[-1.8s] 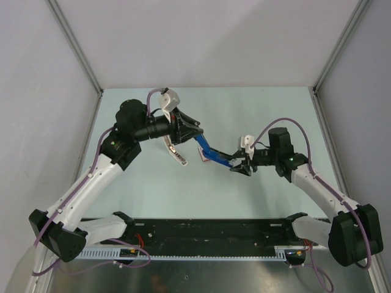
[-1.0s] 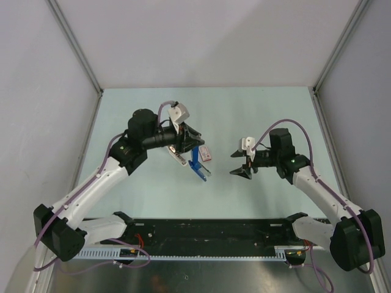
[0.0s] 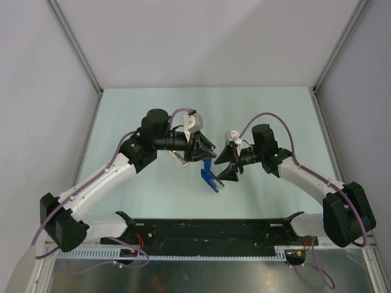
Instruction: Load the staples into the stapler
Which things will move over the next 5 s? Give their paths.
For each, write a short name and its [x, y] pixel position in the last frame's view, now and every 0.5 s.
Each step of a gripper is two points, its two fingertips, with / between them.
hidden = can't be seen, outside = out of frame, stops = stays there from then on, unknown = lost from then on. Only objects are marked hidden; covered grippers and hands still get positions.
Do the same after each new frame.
blue stapler: [209, 173] [209, 173] [210, 175] [210, 171] [211, 164] [213, 156] [216, 153] [217, 152] [217, 151] [216, 152] [216, 158]
robot's left gripper: [216, 149]/[217, 155] [217, 148]/[218, 154] [217, 149]/[218, 156] [217, 148]/[217, 154] [207, 137]/[209, 142] [201, 131]/[203, 136] [197, 129]/[199, 134] [196, 135]/[198, 140] [193, 135]/[198, 150] [188, 127]/[194, 145] [146, 111]/[161, 124]
robot's right gripper: [216, 178]/[214, 163] [208, 182]/[205, 167] [205, 183]/[203, 170] [204, 180]/[204, 174] [208, 170]/[207, 164] [213, 163]/[213, 157] [216, 158]/[216, 152] [219, 158]/[219, 152] [221, 156]/[221, 150] [219, 158]/[220, 152] [218, 164]/[219, 158]

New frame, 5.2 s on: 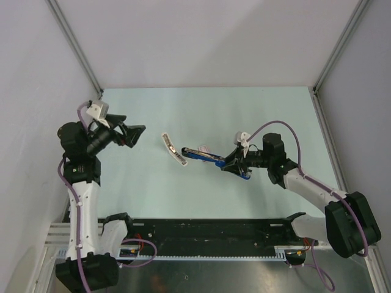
blue stapler: [217, 161] [222, 154] [226, 147] stops
robot's left gripper: [127, 116]/[145, 125] [129, 124]/[146, 132] [130, 125]/[146, 133] stops
robot's right gripper: [221, 167]/[223, 160] [231, 155]/[235, 150] [228, 148]/[233, 144] [225, 144]/[231, 142] [223, 149]/[229, 146] [222, 151]/[228, 148] [222, 150]/[228, 147] [221, 149]/[229, 145] [219, 147]/[229, 142] [200, 149]/[210, 142] [202, 154]/[211, 148]

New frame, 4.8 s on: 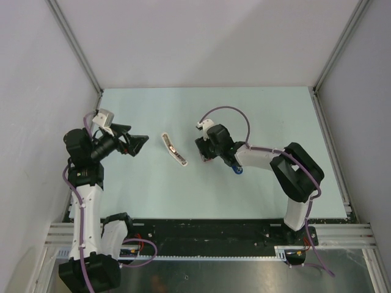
red and white staple box: [205, 153] [205, 154] [205, 154] [205, 156] [208, 168] [211, 175] [212, 176] stops
robot's left gripper: [131, 127]/[147, 136] [131, 127]/[147, 136] [132, 128]/[148, 136] [132, 128]/[148, 136] [133, 128]/[149, 138] [163, 134]/[173, 152] [208, 144]/[205, 166] [212, 160]/[205, 176] [211, 169]/[205, 182] [211, 172]/[207, 181] [209, 175]/[207, 181]
robot's right gripper: [201, 153]/[210, 147] [201, 156]/[211, 149] [201, 158]/[209, 152] [203, 159]/[208, 154] [209, 172]/[213, 165] [221, 180]/[224, 167] [257, 147]/[268, 132] [257, 152]/[267, 138] [255, 153]/[264, 139] [254, 153]/[264, 139] [250, 152]/[258, 142]

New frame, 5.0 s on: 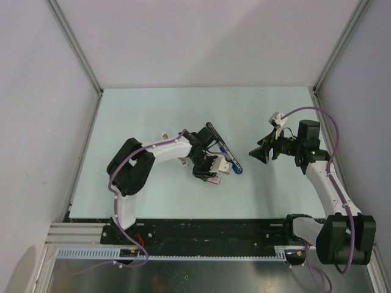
red and white staple box: [213, 178] [210, 176] [210, 170] [211, 163] [212, 163] [212, 164] [212, 164] [212, 164] [211, 166] [210, 172] [208, 177]
robot's left gripper: [209, 175]/[207, 181] [206, 174]/[205, 179] [205, 165]/[206, 172] [206, 160]/[208, 167] [207, 162]/[208, 169] [208, 163]/[209, 170] [207, 163]/[209, 170] [207, 163]/[209, 170] [204, 165]/[205, 172] [200, 170]/[202, 177] [198, 177]/[200, 184]
robot's right gripper: [249, 153]/[257, 143] [236, 157]/[242, 151] [229, 161]/[232, 159] [223, 160]/[225, 160] [221, 161]/[222, 161] [220, 161]/[221, 161] [219, 162]/[219, 162] [220, 162]/[220, 162] [222, 162]/[222, 162] [221, 166]/[221, 166] [219, 173]/[219, 173]

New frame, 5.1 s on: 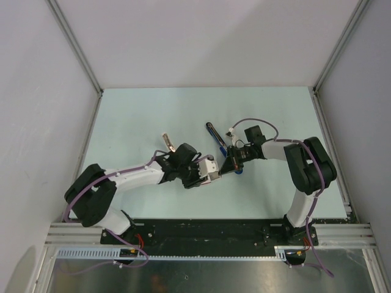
robot's left gripper: [198, 178]/[200, 185] [195, 183]/[196, 190] [194, 184]/[195, 192] [191, 183]/[194, 196] [189, 175]/[193, 195] [163, 150]/[174, 169] [149, 156]/[163, 173] [150, 158]/[163, 175] stops
robot's right gripper: [219, 173]/[219, 173] [219, 174]/[219, 174] [218, 176]/[218, 176] [218, 176]/[220, 176] [220, 174]/[223, 172] [217, 171]/[218, 163] [213, 176]/[211, 172] [209, 182]/[207, 179] stops

